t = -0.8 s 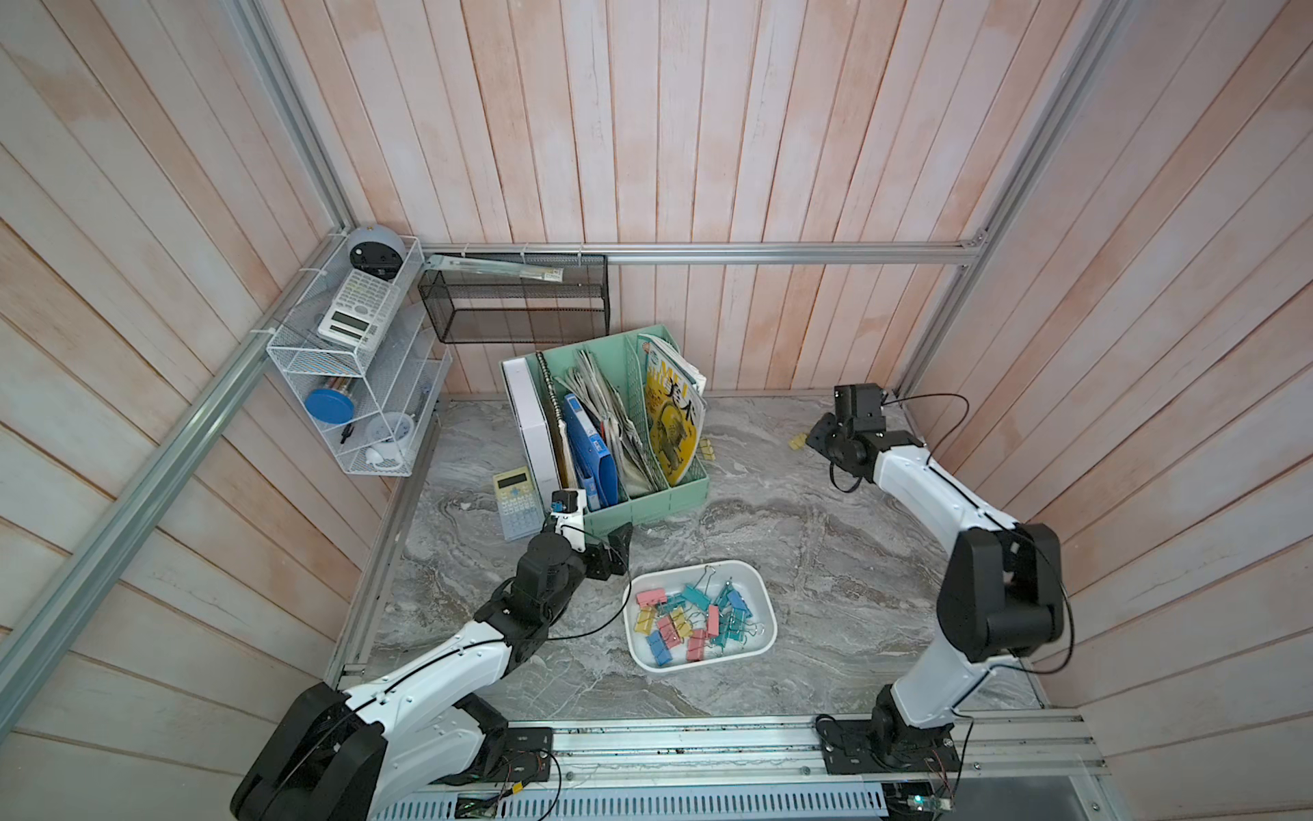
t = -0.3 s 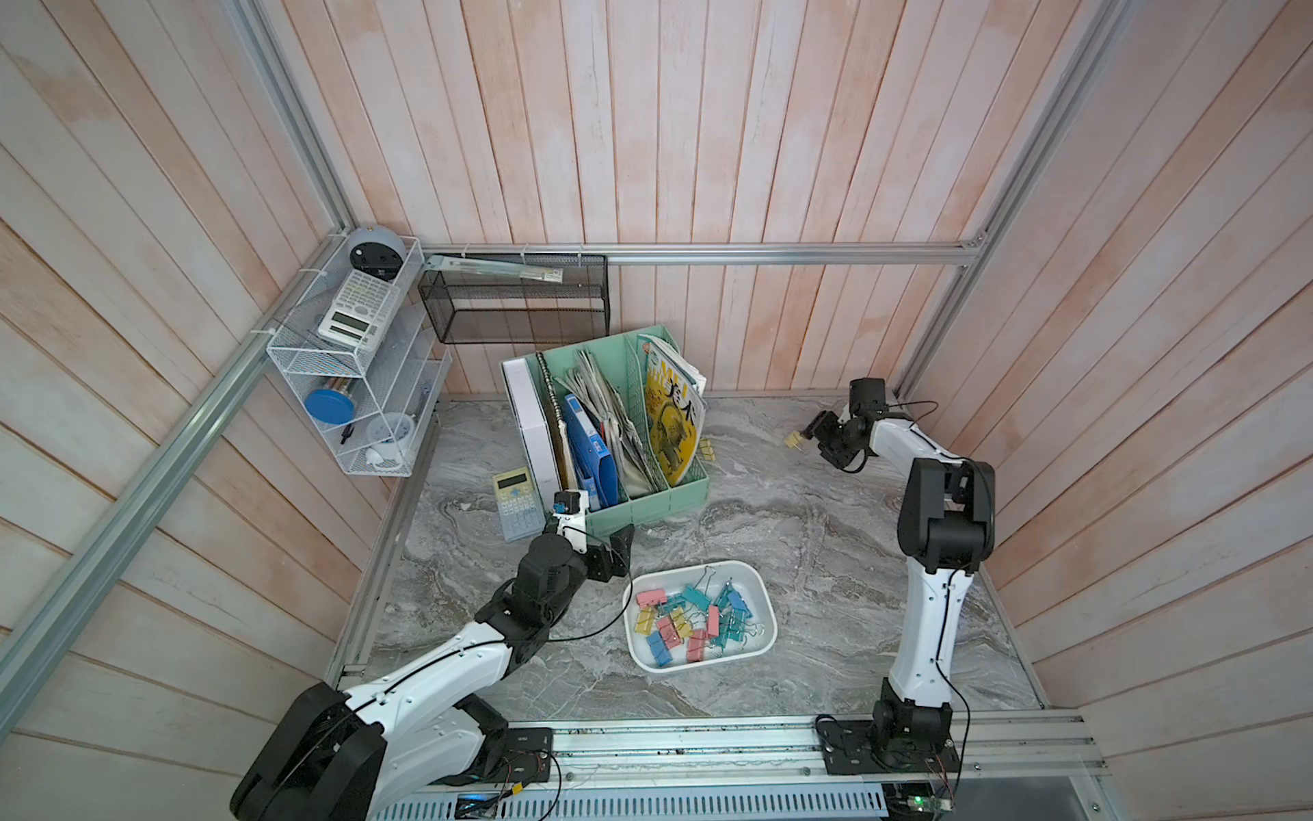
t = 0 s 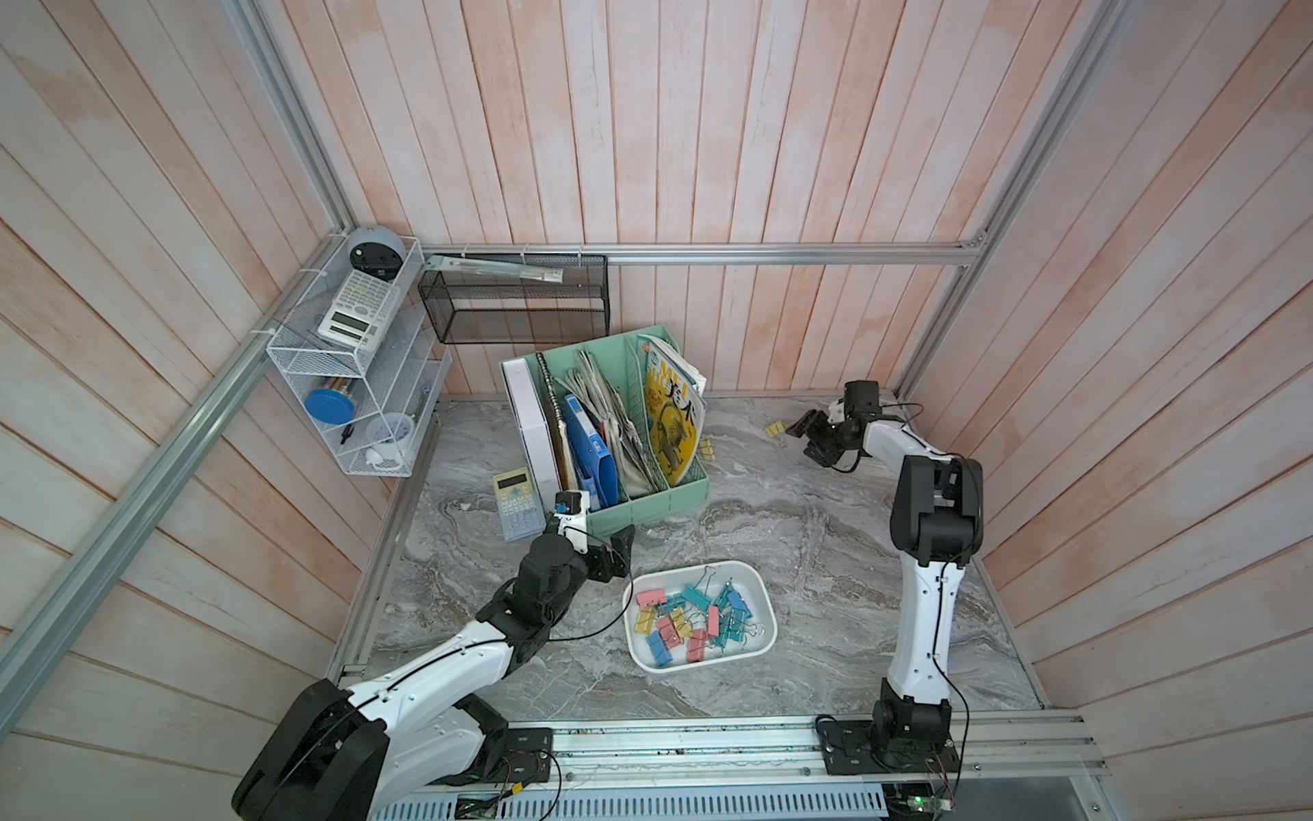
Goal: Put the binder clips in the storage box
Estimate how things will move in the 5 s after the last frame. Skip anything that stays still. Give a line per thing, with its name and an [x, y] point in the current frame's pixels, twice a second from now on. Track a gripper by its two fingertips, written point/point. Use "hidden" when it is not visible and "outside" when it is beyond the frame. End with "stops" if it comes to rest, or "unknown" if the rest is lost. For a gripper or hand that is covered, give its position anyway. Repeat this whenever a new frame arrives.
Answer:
yellow binder clip: [775, 429] [775, 429] [771, 429] [771, 433] [773, 450] [780, 459] [794, 450] [808, 439] [782, 459] [763, 476] hidden
robot's left gripper: [586, 521]/[633, 528] [587, 522]/[634, 530] [587, 522]/[634, 530] [587, 522]/[635, 530] [589, 521]/[637, 530] [670, 505]/[700, 519] [769, 467]/[782, 475] [799, 459]/[804, 462] [807, 469]/[807, 470] [765, 496]/[766, 496] [722, 602]/[723, 602]
robot's right gripper: [786, 430]/[803, 450] [782, 414]/[801, 439] [766, 412]/[781, 431] [771, 417]/[777, 426] [788, 429]/[794, 438] [781, 470]/[781, 481] [822, 443]/[813, 452] [830, 435]/[820, 444] [830, 444]/[820, 452] [816, 462]/[833, 478] [813, 510]/[855, 518]

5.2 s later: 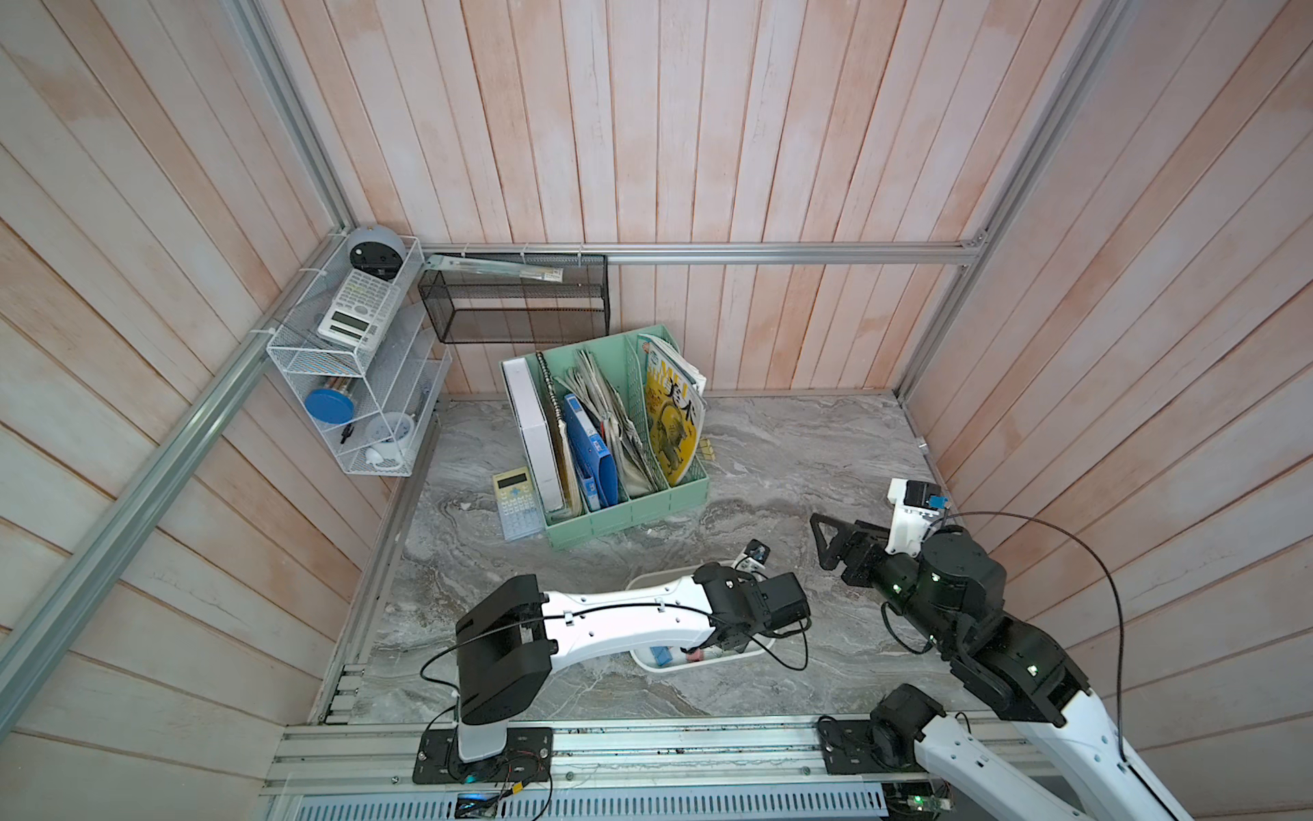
yellow binder clip: [708, 447] [708, 447] [708, 447] [708, 448] [708, 449] [714, 464] [751, 493] [741, 538] hidden [677, 653] [677, 653]
robot's left gripper: [717, 607]/[718, 607] [704, 614]/[719, 624] [533, 524]/[558, 514] [541, 542]/[589, 536] [553, 537]/[599, 535] [554, 535]/[600, 533] [554, 532]/[599, 531] [554, 530]/[599, 531] [551, 533]/[597, 533] [545, 535]/[592, 534] [475, 526]/[533, 512]
robot's right gripper: [813, 516]/[854, 523] [803, 517]/[846, 524] [757, 461]/[788, 472] [706, 446]/[734, 458] [687, 431]/[711, 440] [706, 456]/[716, 461] [741, 473]/[750, 477] [727, 528]/[737, 528] [660, 619]/[672, 614] [663, 590]/[697, 578] [858, 501]/[911, 522]

